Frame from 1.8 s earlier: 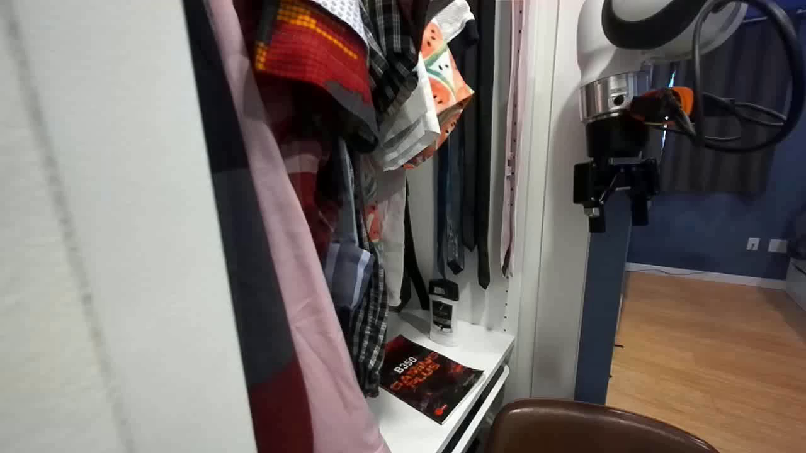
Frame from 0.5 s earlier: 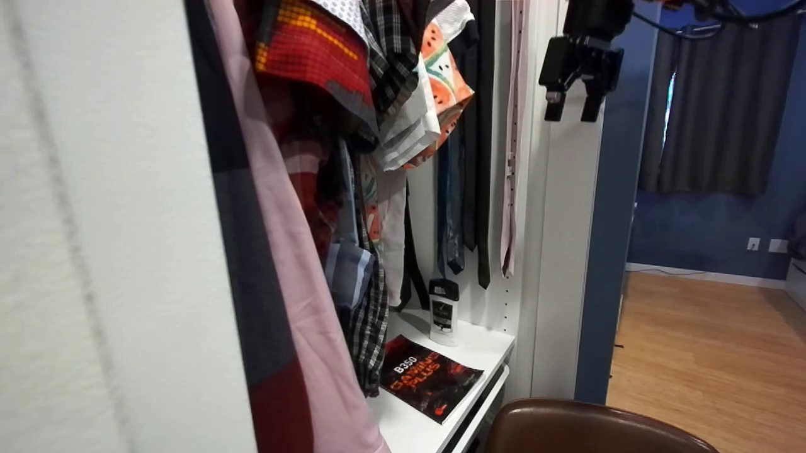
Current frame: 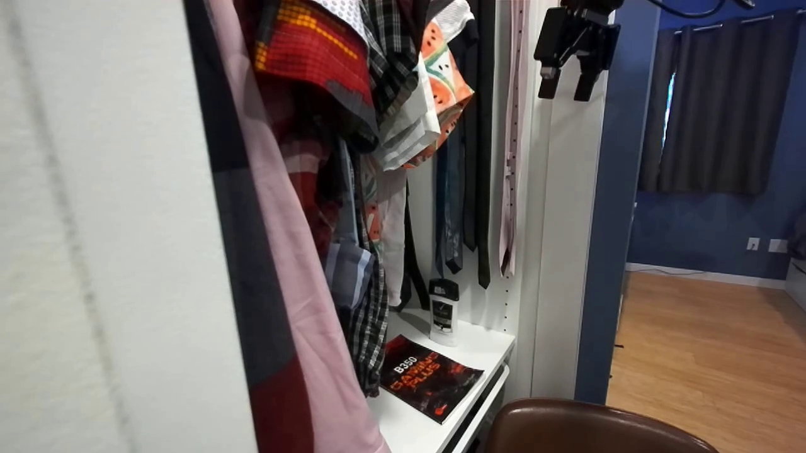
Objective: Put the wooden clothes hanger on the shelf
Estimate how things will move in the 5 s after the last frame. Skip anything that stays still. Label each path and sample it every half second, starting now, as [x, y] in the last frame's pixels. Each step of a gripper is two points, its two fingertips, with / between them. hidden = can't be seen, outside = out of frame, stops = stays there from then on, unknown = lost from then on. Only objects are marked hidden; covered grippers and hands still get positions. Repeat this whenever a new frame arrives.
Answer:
gripper: [580, 100]/[547, 97] [561, 79]/[528, 74] [509, 9]/outside outside outside outside outside outside outside outside outside

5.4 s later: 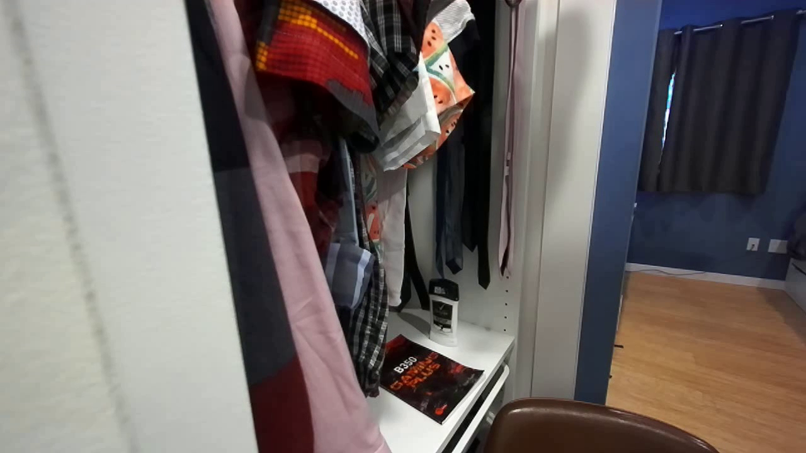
wooden clothes hanger: hidden hidden hidden hidden hidden hidden hidden hidden [486, 3] [507, 32] [529, 61]
pink necktie: [510, 132] [509, 131] [507, 130] [509, 130] [526, 130] [552, 128] [566, 127] [559, 130] [499, 128] [503, 129] [508, 130]

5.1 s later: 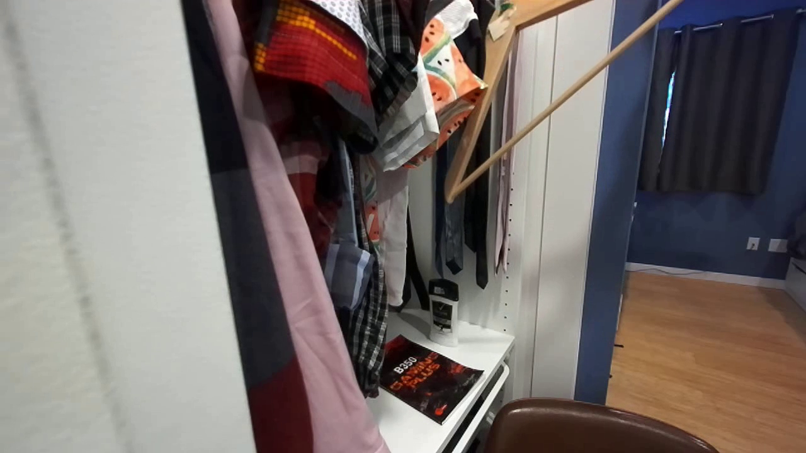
wooden clothes hanger: [531, 65] [559, 106] [569, 130] [565, 143] [559, 161] [525, 205] [496, 235] [477, 267] [463, 286] [451, 288] [446, 288]
gripper: outside [663, 41]/[662, 29] [646, 73]/[642, 63] [641, 78]/[637, 68] [619, 110]/[614, 100] [575, 168]/[569, 158] [543, 206]/[537, 197] [530, 239]/[523, 230] [510, 261]/[503, 252] [490, 265]/[483, 257] [486, 264]/[480, 256]

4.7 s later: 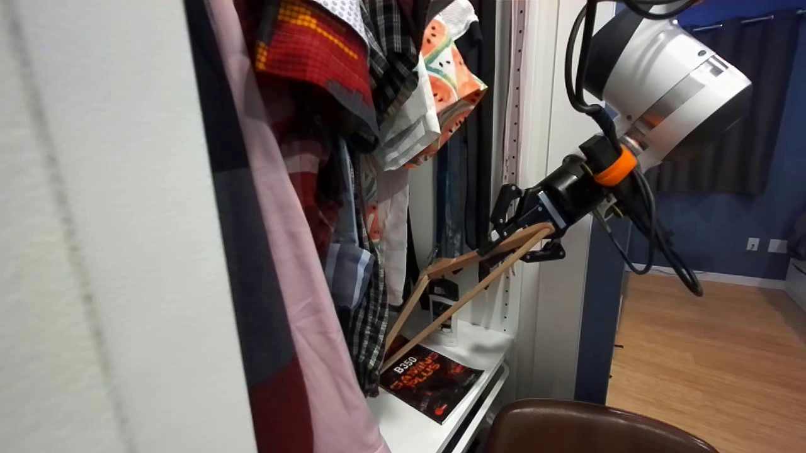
wooden clothes hanger: [447, 288] [446, 288] [436, 292] [427, 293] [422, 296] [420, 311] [418, 326] [419, 330] [420, 341] [420, 350] [420, 357]
gripper: [487, 264]/[480, 256] [485, 264]/[479, 256] [473, 271]/[468, 263] [457, 278]/[453, 270] [450, 281]/[445, 273] [448, 285]/[444, 276] [461, 315]/[442, 283] [470, 325]/[441, 276] [470, 343]/[435, 298] [481, 362]/[438, 321] [474, 371]/[431, 333]

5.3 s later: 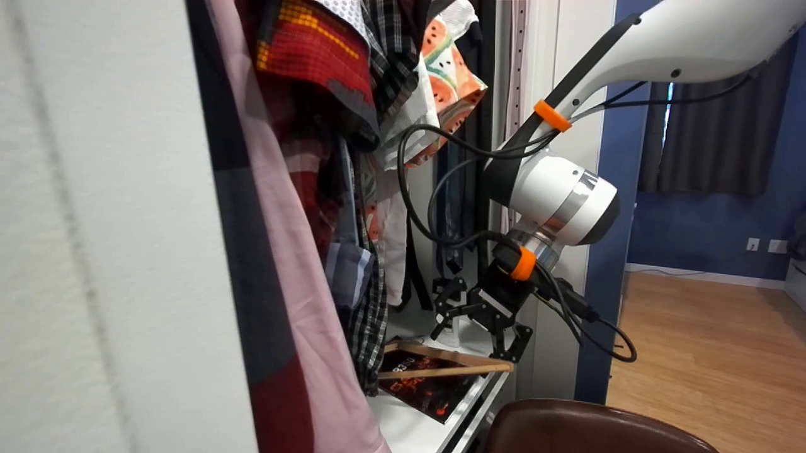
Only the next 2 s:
wooden clothes hanger: [419, 362] [419, 381] [419, 398] stops
gripper: [478, 375]/[432, 340] [496, 361]/[448, 335] [497, 285]/[454, 255] [538, 234]/[494, 199] [595, 186]/[552, 148]

